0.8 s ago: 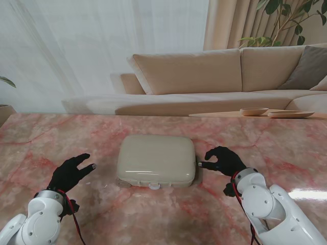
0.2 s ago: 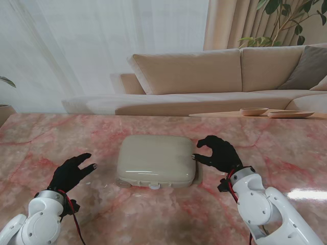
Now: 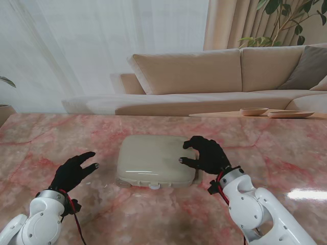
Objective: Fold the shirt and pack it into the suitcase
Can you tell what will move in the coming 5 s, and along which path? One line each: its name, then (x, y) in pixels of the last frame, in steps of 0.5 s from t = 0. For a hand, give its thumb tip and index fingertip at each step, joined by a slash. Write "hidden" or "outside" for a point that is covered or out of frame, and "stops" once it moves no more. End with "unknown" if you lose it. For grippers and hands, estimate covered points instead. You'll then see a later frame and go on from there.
left hand: (98, 165)/(95, 153) (103, 163)/(102, 150) (112, 163)/(112, 150) (124, 169)/(128, 156) (134, 179)/(141, 167) (142, 195)/(150, 187) (143, 203)/(148, 195) (145, 203)/(149, 194) (148, 200)/(152, 191) (149, 198)/(154, 189) (149, 200)/(155, 192)
right hand: (180, 160)/(184, 148) (169, 162)/(168, 150) (163, 163)/(158, 152) (162, 163)/(157, 152) stops

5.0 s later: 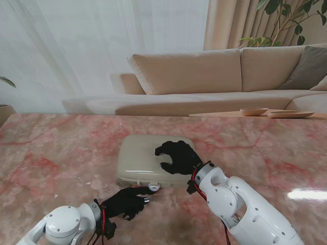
left hand: (149, 200)/(155, 192) (148, 200)/(156, 190) (148, 197)/(157, 188) (147, 192)/(155, 183) (144, 185)/(152, 175) (137, 170)/(144, 160) (125, 148)/(128, 136) (114, 135)/(113, 123) (114, 136)/(113, 125) (114, 137)/(112, 127) (114, 138)/(112, 129)
right hand: (161, 164)/(156, 154) (161, 164)/(156, 155) (161, 164)/(156, 155) (162, 163)/(157, 154) (162, 162)/(159, 152) (169, 154)/(166, 144) (185, 140)/(186, 128) (202, 134)/(205, 123) (205, 136)/(209, 126) (208, 138)/(212, 129) (210, 139)/(215, 131)

